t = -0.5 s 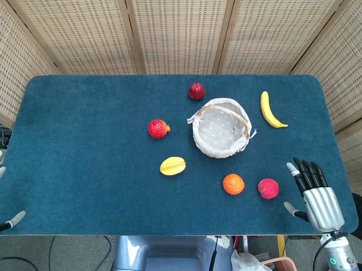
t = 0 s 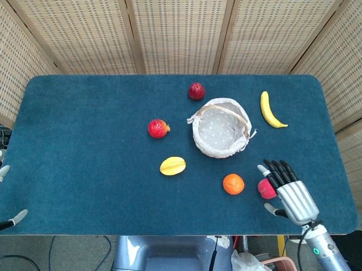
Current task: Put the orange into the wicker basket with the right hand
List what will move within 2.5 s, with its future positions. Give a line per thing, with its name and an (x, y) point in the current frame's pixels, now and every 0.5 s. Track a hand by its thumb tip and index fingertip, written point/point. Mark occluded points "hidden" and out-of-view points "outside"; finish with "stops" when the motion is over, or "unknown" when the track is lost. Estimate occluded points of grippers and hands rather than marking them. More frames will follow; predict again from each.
orange: (234, 184) hidden (234, 184) (223, 169) (214, 142) (212, 135)
left hand: (27, 211)/(9, 166) (31, 206)/(14, 162) (32, 206)/(17, 162) stops
right hand: (265, 204)/(258, 165) (224, 205)/(200, 177) (237, 196)/(218, 176) (224, 182)/(211, 162) (215, 154)/(202, 127) (215, 146)/(198, 110)

